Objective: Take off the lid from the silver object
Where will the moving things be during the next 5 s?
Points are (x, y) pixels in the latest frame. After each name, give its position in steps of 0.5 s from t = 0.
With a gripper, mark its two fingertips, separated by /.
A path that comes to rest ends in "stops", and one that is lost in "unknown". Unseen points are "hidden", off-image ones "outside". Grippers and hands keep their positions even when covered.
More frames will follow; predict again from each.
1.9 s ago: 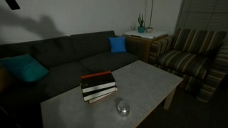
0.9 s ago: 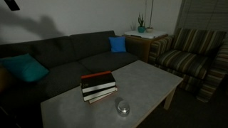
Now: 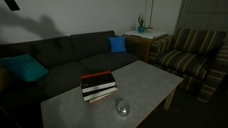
gripper: (19, 8)/(16, 6) (19, 8)/(17, 6) (20, 6)/(17, 4) (32, 5)/(28, 4) (43, 11)/(39, 11) (44, 7)/(39, 8) (71, 11)/(65, 10) (89, 34)/(83, 29) (92, 37)/(86, 31) (98, 40)/(92, 34) (106, 59)/(99, 52)

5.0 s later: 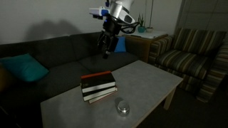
gripper: (106, 59)/(99, 52) (107, 71)/(99, 63) (109, 73)/(102, 66) (110, 91)/(104, 83) (110, 102)/(105, 93) (117, 100)/(110, 91) (125, 105)/(116, 96) (128, 113)/(120, 103) (129, 111)/(121, 100) (131, 105)/(122, 96) (131, 106)/(122, 97)

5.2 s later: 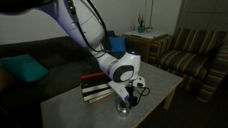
silver lid: (123, 106) (123, 106) (124, 106) (124, 107) (125, 107) (124, 105) (123, 104) (123, 102) (122, 103) (121, 103) (117, 106)
gripper: (131, 108)/(122, 99) (129, 108)/(121, 99) (129, 111)/(121, 102) (128, 112)/(122, 104) (129, 111)/(123, 104) (131, 110)/(125, 103) (131, 106)/(125, 100) (126, 104)/(120, 99) (125, 106)/(119, 100) (124, 106)/(118, 100) (123, 103)/(117, 97)

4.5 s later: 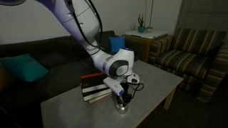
silver lid: (121, 103) (117, 106) (113, 109) (109, 111) (107, 113) (106, 115) (113, 106) (116, 103) (111, 105) (107, 108) (107, 112)
silver candle jar: (122, 107) (122, 107) (122, 107) (122, 107) (122, 107) (122, 107) (123, 106) (127, 104) stops
gripper: (124, 105)/(118, 100) (123, 103)/(116, 97) (113, 108)/(106, 103) (112, 116)/(105, 109) (114, 118)/(108, 111) (108, 120)/(101, 113) (117, 111)/(110, 104) (122, 106)/(116, 100) (113, 109)/(109, 102) (107, 111)/(104, 104) (108, 116)/(106, 108)

